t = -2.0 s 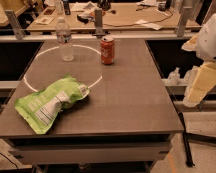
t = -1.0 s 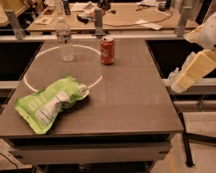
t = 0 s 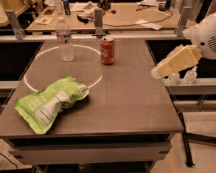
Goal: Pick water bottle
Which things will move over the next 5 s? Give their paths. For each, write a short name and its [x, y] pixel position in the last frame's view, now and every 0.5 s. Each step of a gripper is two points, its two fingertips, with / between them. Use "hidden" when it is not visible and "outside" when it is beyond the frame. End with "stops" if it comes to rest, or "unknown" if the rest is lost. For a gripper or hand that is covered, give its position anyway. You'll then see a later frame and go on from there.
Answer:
robot gripper: [155, 75]/[158, 68] [148, 72]/[151, 65] [145, 71]/[149, 64] [134, 66]/[138, 59] [120, 60]/[125, 54] [105, 55]/[109, 48] [89, 49]/[92, 42] [81, 47]/[85, 40] [81, 46]/[84, 38] [78, 45]/[81, 37] [71, 45]/[74, 37]

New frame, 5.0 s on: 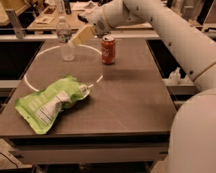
clear plastic water bottle: [65, 40] [65, 40] [65, 40] [65, 40] [65, 40] [65, 40] [65, 40] [65, 40] [64, 40] [63, 39] [64, 34]
robot gripper: [71, 45]/[74, 37] [66, 42]/[69, 35] [64, 41]/[68, 34] [64, 43]/[67, 36] [61, 45]/[65, 38] [57, 47]/[61, 39] [52, 49]/[56, 41] [51, 50]/[56, 43] [52, 46]/[56, 40] [53, 40]/[57, 35] [55, 34]/[58, 30]

